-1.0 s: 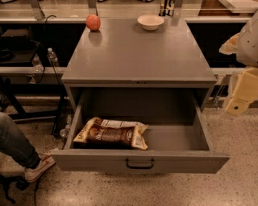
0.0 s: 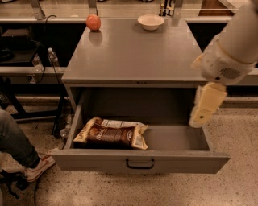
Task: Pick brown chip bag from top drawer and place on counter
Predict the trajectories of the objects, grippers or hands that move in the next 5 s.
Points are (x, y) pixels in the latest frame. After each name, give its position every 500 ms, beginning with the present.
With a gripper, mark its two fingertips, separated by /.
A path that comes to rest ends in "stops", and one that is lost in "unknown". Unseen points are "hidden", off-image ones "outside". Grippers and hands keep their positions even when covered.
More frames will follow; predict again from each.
robot gripper: (195, 125)/(192, 66) (169, 130)/(170, 76) (157, 132)/(158, 81) (140, 131)/(143, 86) (122, 131)/(127, 91) (110, 133)/(117, 97) (108, 137)/(115, 104) (107, 142)/(115, 111) (108, 145)/(115, 116) (110, 145)/(117, 122) (115, 142)/(119, 129)

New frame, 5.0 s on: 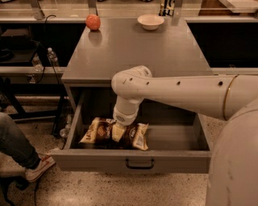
brown chip bag: (116, 134) (124, 123) (131, 112) (137, 100) (144, 72) (131, 52) (118, 43) (110, 42) (106, 41) stops
robot gripper: (115, 142)/(119, 129) (125, 128)/(127, 120) (132, 115)/(134, 109) (139, 103)/(141, 97) (145, 74)/(146, 69) (132, 54)/(134, 49) (119, 45)/(121, 41) (112, 44)/(113, 40) (107, 44)/(108, 39) (104, 51)/(107, 37) (101, 59)/(106, 34)

